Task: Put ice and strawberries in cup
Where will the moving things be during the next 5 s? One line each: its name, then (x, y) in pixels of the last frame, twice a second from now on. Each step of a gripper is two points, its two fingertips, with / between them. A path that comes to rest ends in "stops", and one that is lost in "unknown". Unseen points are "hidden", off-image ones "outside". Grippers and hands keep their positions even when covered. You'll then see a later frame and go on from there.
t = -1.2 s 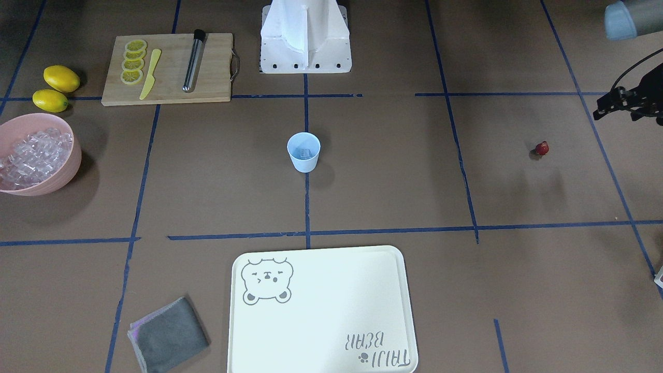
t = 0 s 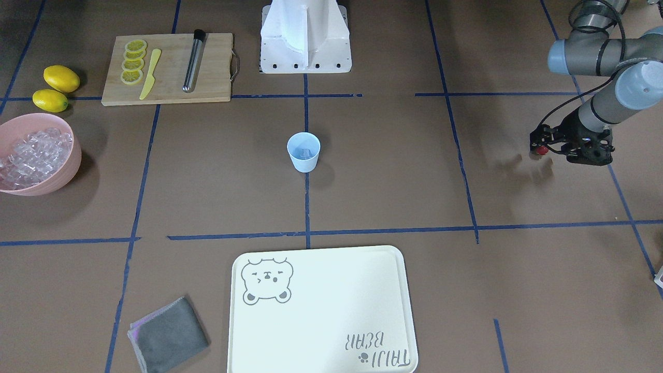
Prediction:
red strawberry: (541, 148) (520, 149) (498, 150) (437, 143) (363, 135) (331, 135) (304, 139) (300, 156) stops
robot's left gripper: (564, 148)/(533, 145) (551, 149)/(538, 148) (530, 144)/(519, 143) (430, 141)/(419, 140) (347, 129)/(335, 128) (315, 132)/(303, 130) (313, 135)/(300, 133) (331, 137)/(297, 133) (414, 134)/(378, 128) (567, 110)/(524, 100) outside

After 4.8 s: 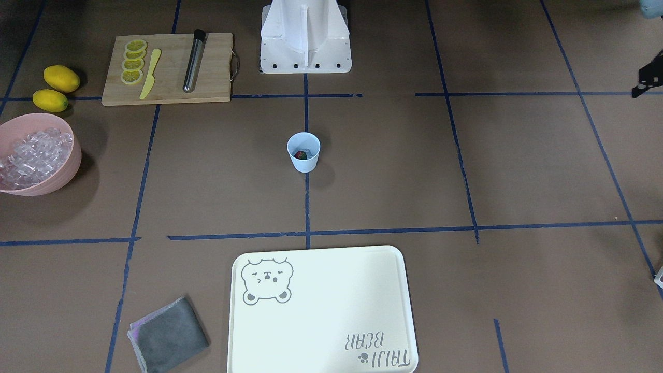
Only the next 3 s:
robot's left gripper: outside/(630, 91) outside outside outside outside outside outside

